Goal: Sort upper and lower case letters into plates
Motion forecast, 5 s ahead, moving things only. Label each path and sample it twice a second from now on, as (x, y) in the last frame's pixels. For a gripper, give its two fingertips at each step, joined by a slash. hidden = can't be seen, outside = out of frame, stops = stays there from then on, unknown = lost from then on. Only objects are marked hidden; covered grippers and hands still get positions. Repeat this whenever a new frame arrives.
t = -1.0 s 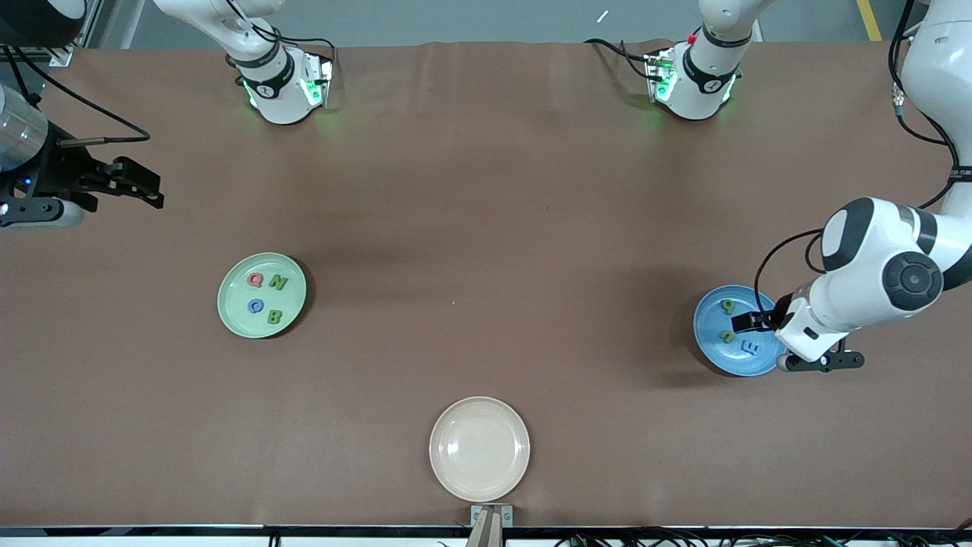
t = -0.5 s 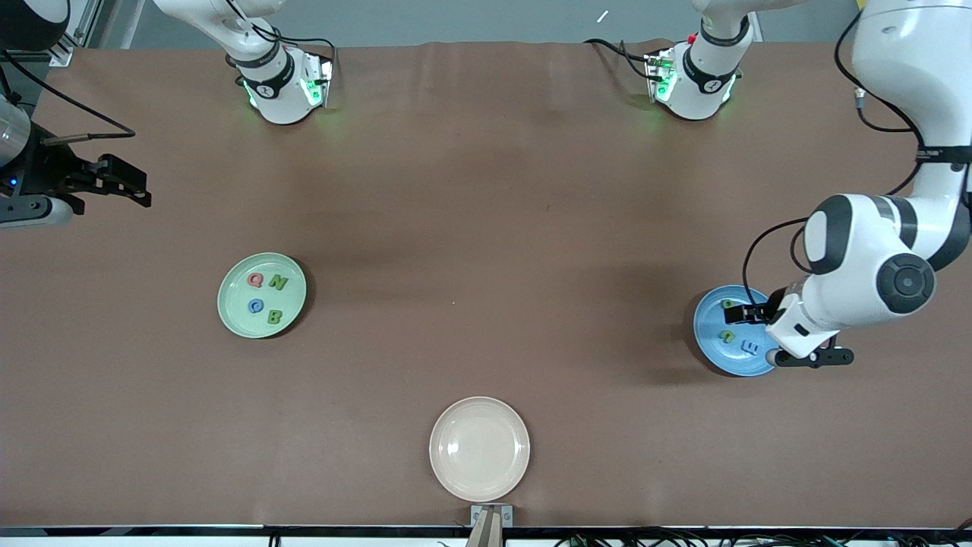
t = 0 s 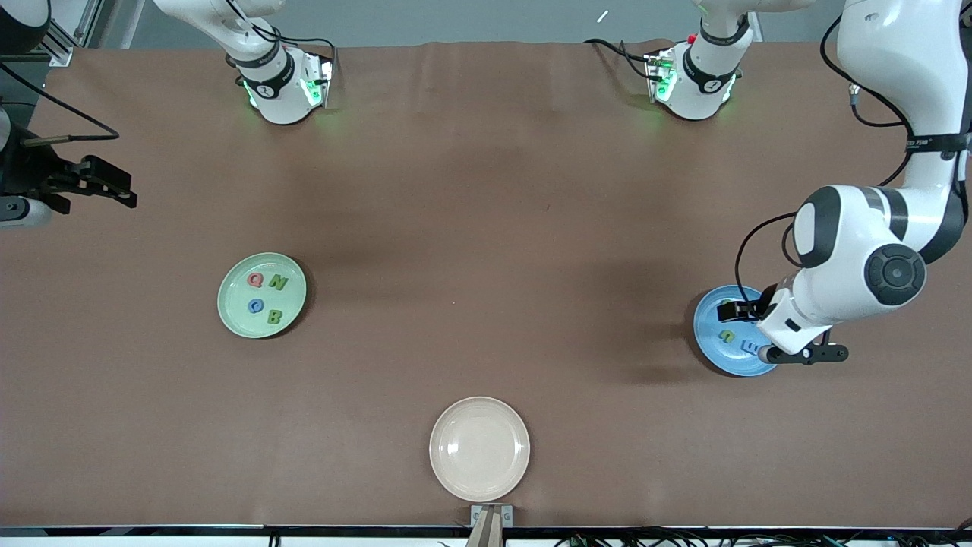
robot's left gripper: (724, 318)/(769, 316) (752, 296)/(802, 293) (788, 250)/(844, 247) (806, 229)/(865, 227) (816, 230)/(877, 228) (821, 209)/(884, 207) (826, 201)/(887, 197) (826, 203)/(888, 200) (827, 205)/(889, 202) stops
robot's right gripper: (73, 208)/(133, 202) (54, 207)/(115, 200) (45, 206)/(106, 199) (38, 195)/(101, 188) (42, 197)/(105, 188) (44, 197)/(106, 189) stops

